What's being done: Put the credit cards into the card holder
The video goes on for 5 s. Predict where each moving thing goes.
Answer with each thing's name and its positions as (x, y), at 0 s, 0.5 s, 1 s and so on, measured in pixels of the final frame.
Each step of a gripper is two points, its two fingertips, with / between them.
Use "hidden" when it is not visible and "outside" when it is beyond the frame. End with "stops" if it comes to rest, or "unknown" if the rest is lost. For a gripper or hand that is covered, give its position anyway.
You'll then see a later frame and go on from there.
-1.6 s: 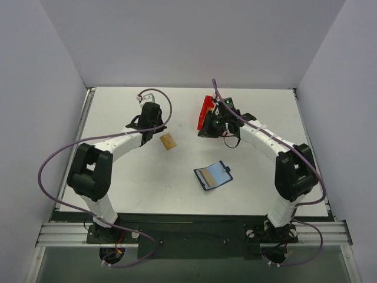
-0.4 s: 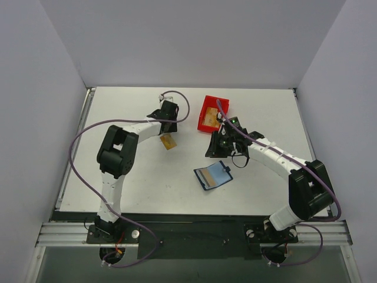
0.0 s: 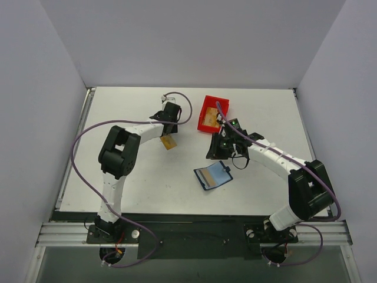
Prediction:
gold credit card: (168, 141) (168, 145) (168, 151) (167, 162) (168, 169) (168, 176) (168, 181) stops
robot's left gripper: (165, 129)/(173, 129) (169, 134)/(175, 134) (168, 141)/(173, 141) (166, 151)/(171, 151) (166, 158)/(170, 158) (167, 166)/(172, 166) (164, 166)/(169, 166) (156, 163)/(161, 162) (157, 166)/(162, 165) (159, 170)/(163, 169) (161, 170)/(161, 170)
robot's right gripper: (207, 157)/(210, 157) (208, 157)/(210, 157) (209, 158)/(211, 158) (209, 158)/(212, 159) (210, 160)/(212, 160) (209, 161)/(212, 162) (209, 161)/(211, 161) (193, 168)/(197, 168) (182, 173)/(185, 173) (184, 173)/(187, 172) (180, 176)/(180, 176)

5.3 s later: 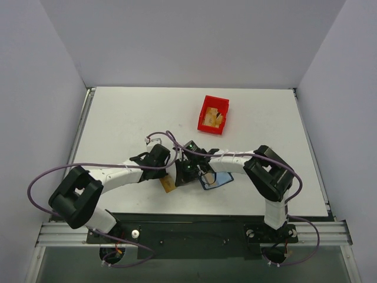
gold credit card: (167, 183) (171, 192) (172, 204) (173, 207) (173, 209) (173, 209) (173, 209) (173, 209) (173, 209) (174, 211) (172, 213)
robot's left gripper: (162, 174)/(162, 174) (166, 182)/(166, 182) (168, 194)/(168, 194) (169, 197)/(169, 197) (169, 197)/(169, 197) (168, 198)/(168, 198) (168, 198)/(168, 198) (167, 198)/(167, 198) (168, 199)/(168, 199) stops
robot's right gripper: (176, 185)/(176, 185) (178, 193)/(178, 193) (179, 207)/(179, 207) (180, 209)/(180, 209) (183, 205)/(183, 205) (183, 201)/(183, 201) (183, 207)/(185, 206) (180, 215)/(184, 216) (179, 216)/(184, 217) (176, 216)/(181, 217) (176, 216)/(177, 217)

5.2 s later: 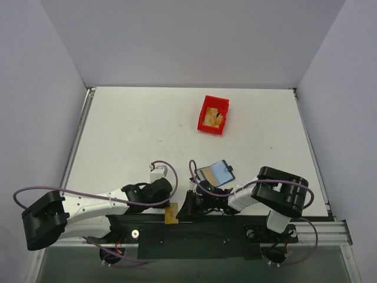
gold credit card: (171, 213) (176, 202) (181, 185) (187, 163) (184, 159) (185, 159) (187, 159) (187, 159) (190, 157) (196, 156) (222, 156)
robot's left gripper: (168, 201)/(168, 201) (164, 186)/(169, 186) (154, 169)/(165, 168) (167, 158)/(176, 158) (174, 158)/(181, 159) (181, 159)/(181, 159) (183, 160)/(183, 160) (184, 159)/(184, 159) (184, 159)/(184, 159) (181, 159)/(187, 159) (183, 166)/(193, 165)
robot's right gripper: (177, 216)/(177, 216) (180, 207)/(180, 207) (187, 187)/(187, 187) (193, 168)/(193, 168) (191, 165)/(191, 165) (191, 165)/(191, 165) (192, 163)/(193, 163) (191, 160)/(192, 160) (190, 159)/(191, 159) (197, 157)/(197, 157) (225, 161)/(225, 161)

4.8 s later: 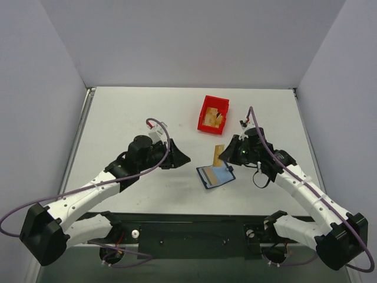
gold credit card: (219, 155) (228, 158) (233, 160) (233, 160) (231, 161) (222, 165) (215, 167) (210, 169) (211, 171) stops
open blue card holder: (216, 175) (216, 175) (216, 175) (216, 175) (211, 176) (203, 177) (199, 179) stops
robot's left gripper: (182, 160)/(190, 159) (192, 180)/(203, 179) (197, 180)/(208, 177) (205, 175)/(208, 175) (201, 175)/(202, 175) (192, 176)/(193, 176) (185, 179)/(191, 179) (175, 177)/(186, 177) (189, 160)/(189, 160) (203, 173)/(203, 173) (199, 180)/(199, 180)
robot's right gripper: (219, 157)/(219, 157) (232, 159)/(232, 159) (234, 161)/(234, 161) (235, 161)/(235, 161) (233, 162)/(233, 162) (218, 170)/(218, 170) (216, 167)/(216, 167) (211, 170)/(211, 170) (212, 171)/(212, 171) stops

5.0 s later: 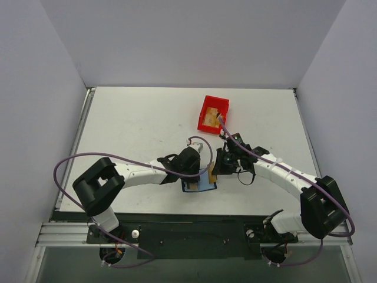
robot's right gripper: (213, 173)/(213, 173) (212, 176)/(212, 176) (211, 178)/(211, 178) (207, 179)/(207, 179) (211, 174)/(211, 174) (214, 174)/(214, 174) (213, 176)/(213, 176) (211, 177)/(211, 177) (207, 177)/(207, 177) (211, 176)/(211, 176) (219, 175)/(219, 175)

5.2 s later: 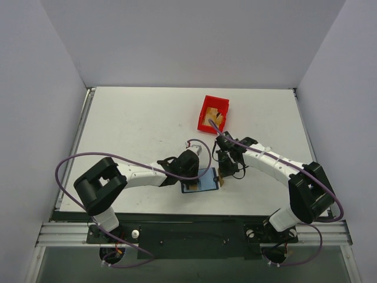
gold credit card: (221, 177) (221, 172) (213, 171) (211, 176) stops
robot's left gripper: (198, 181)/(198, 181) (198, 181)/(198, 181) (198, 181)/(198, 181) (198, 181)/(198, 181) (198, 181)/(198, 181) (198, 181)/(198, 181) (199, 180)/(199, 180) (203, 175)/(203, 175) (207, 180)/(207, 180) (206, 180)/(206, 180) (200, 182)/(200, 182)
robot's right gripper: (222, 176)/(222, 176) (222, 171)/(222, 171) (212, 171)/(212, 171) (212, 175)/(212, 175) (214, 176)/(214, 176) (211, 177)/(211, 177) (213, 177)/(213, 177) (217, 174)/(217, 174) (216, 177)/(216, 177) stops

